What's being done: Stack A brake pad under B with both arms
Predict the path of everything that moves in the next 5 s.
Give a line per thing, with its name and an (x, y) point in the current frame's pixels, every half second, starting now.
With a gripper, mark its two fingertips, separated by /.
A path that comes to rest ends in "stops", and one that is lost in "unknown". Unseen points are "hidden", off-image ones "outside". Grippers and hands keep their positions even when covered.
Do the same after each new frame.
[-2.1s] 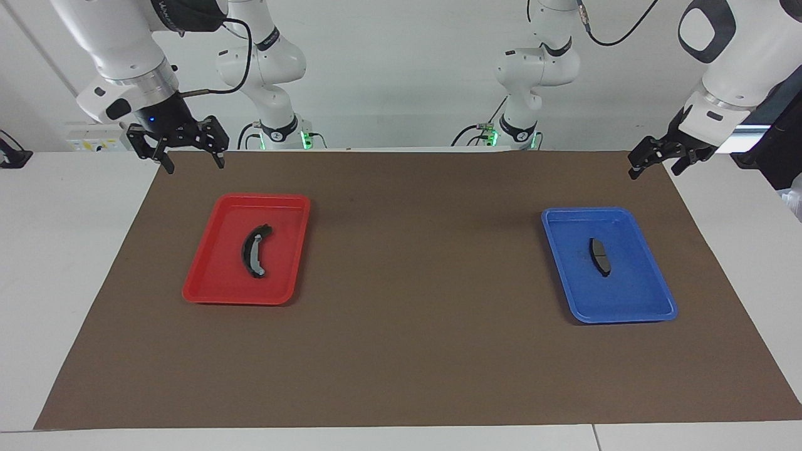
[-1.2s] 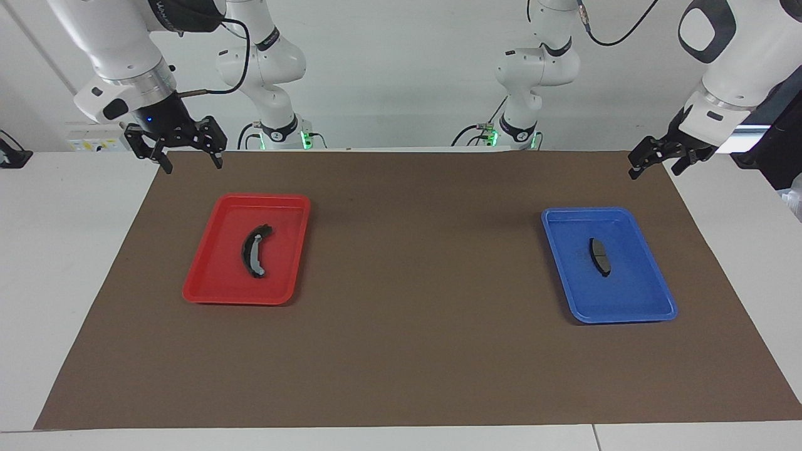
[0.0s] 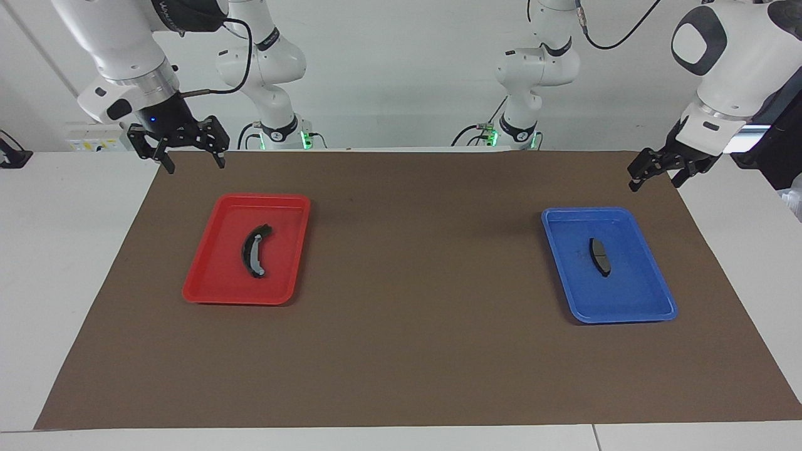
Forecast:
small dark brake pad: (600, 257) (600, 257) (600, 257) (600, 257) (604, 258) (593, 256) (525, 254) (450, 253) (437, 255) stops
robot's left gripper: (638, 188)/(678, 184) (621, 219)/(659, 216) (599, 250)/(633, 248) (587, 253)/(616, 251) (595, 253)/(609, 251) (595, 247)/(610, 246) (509, 244)/(524, 244) (436, 244)/(450, 245) (429, 245)/(446, 246) (445, 245)/(479, 244) (538, 239)/(574, 237)
robot's right gripper: (175, 170)/(222, 165) (180, 170)/(227, 165) (180, 170)/(227, 165) (180, 170)/(227, 165) (180, 170)/(227, 165) (180, 170)/(227, 165) (180, 170)/(227, 165) (180, 170)/(227, 165) (180, 170)/(227, 165) (188, 178)/(233, 173) (215, 237)/(252, 232)

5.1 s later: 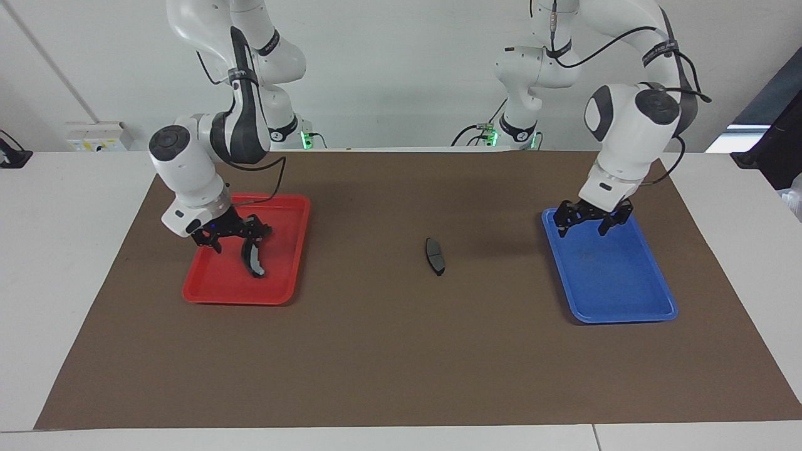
curved grey brake pad: (256, 251) (256, 251) (255, 251) (273, 247) (322, 243) (422, 250) (434, 255) stops
robot's left gripper: (563, 235)/(600, 233) (630, 196)/(668, 192) (647, 170)/(686, 165) (648, 167)/(687, 163) (648, 169)/(687, 165) (653, 174)/(693, 170) (622, 173)/(664, 172) stops
robot's right gripper: (221, 250)/(256, 245) (229, 255)/(257, 251) (234, 254)/(259, 250) (241, 253)/(256, 251) (315, 241)/(332, 238) (409, 257)/(424, 254) (422, 259)/(436, 255) (421, 260)/(435, 256) (420, 257)/(434, 253) (407, 255)/(436, 248) (253, 228)/(295, 229)

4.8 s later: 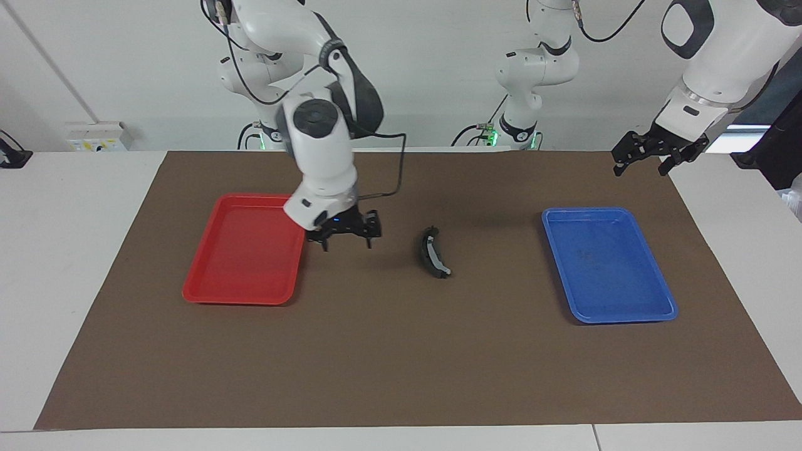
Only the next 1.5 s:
robot's right gripper: (337, 250)/(376, 248) (188, 198)/(231, 198) (153, 163)/(197, 165) (149, 166)/(194, 167)

